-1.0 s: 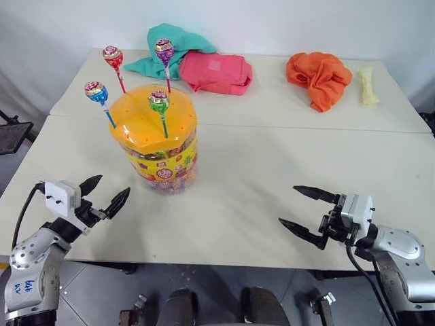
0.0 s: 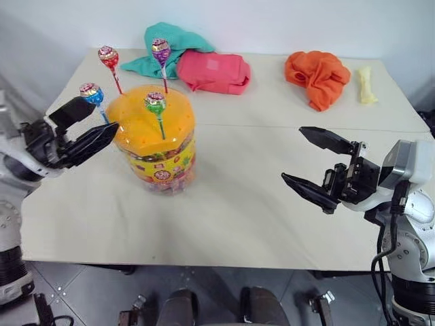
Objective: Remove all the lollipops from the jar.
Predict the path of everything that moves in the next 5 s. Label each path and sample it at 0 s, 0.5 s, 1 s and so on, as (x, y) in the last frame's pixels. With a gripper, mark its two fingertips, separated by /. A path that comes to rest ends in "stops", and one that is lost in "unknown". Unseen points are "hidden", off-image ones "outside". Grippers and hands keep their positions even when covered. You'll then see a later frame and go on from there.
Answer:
blue lollipop: (94, 98) (95, 98) (8, 97) (69, 190) (77, 187) (71, 190) (69, 191) (70, 190) (61, 197) (63, 196) hidden
red lollipop: (110, 60) (111, 60) (103, 62) (113, 59) (124, 57) (109, 59) (87, 87) (76, 200) (84, 211) (80, 215) hidden
green lollipop: (156, 107) (157, 107) (150, 108) (160, 105) (169, 104) (164, 106) (164, 106) (166, 105) (154, 107) (156, 107) (215, 136)
purple lollipop: (162, 55) (162, 55) (155, 55) (165, 54) (176, 53) (164, 53) (161, 52) (164, 53) (150, 55) stops
left gripper: (94, 100)/(119, 124) (116, 104)/(122, 113) (16, 85)/(20, 90) (77, 196)/(79, 198) (81, 101)/(88, 108) (116, 71)/(120, 75) (105, 93)/(107, 95) (86, 205)/(88, 206) (67, 169)/(77, 179) (57, 164)/(67, 181) (80, 169)/(88, 189)
right gripper: (298, 128)/(281, 174) (293, 125)/(274, 168) (281, 126)/(266, 173) (273, 150)/(265, 198) (299, 121)/(284, 165) (306, 113)/(287, 156) (298, 120)/(281, 163) (275, 142)/(266, 188) (238, 132)/(231, 179) (159, 107)/(148, 155) (217, 137)/(208, 168)

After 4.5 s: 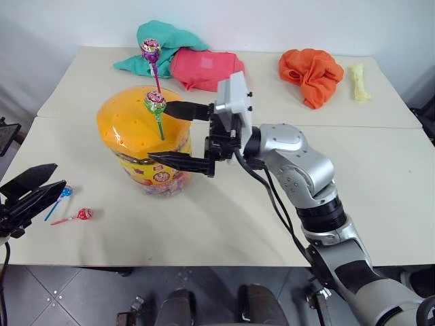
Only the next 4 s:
blue lollipop: (63, 196) hidden hidden hidden (57, 200) (55, 201) (54, 202) (54, 202) (57, 199)
green lollipop: (156, 107) (215, 136) (274, 165) (301, 180) (272, 174) stops
purple lollipop: (152, 55) (148, 56) (145, 56) (147, 56) (142, 57) (138, 56) (139, 52) (144, 41) (181, 2)
left gripper: (57, 164)/(67, 181) (80, 169)/(88, 189) (104, 173)/(109, 196) (104, 167)/(110, 191) (61, 145)/(72, 162) (59, 149)/(72, 165) (60, 149)/(73, 165) (63, 146)/(76, 163) (69, 144)/(82, 162)
right gripper: (159, 107)/(148, 155) (217, 137)/(208, 168) (275, 167)/(269, 182) (300, 164)/(292, 179) (240, 101)/(234, 120) (175, 82)/(173, 90) (146, 69)/(145, 72) (142, 55)/(139, 59) (164, 12)/(162, 16)

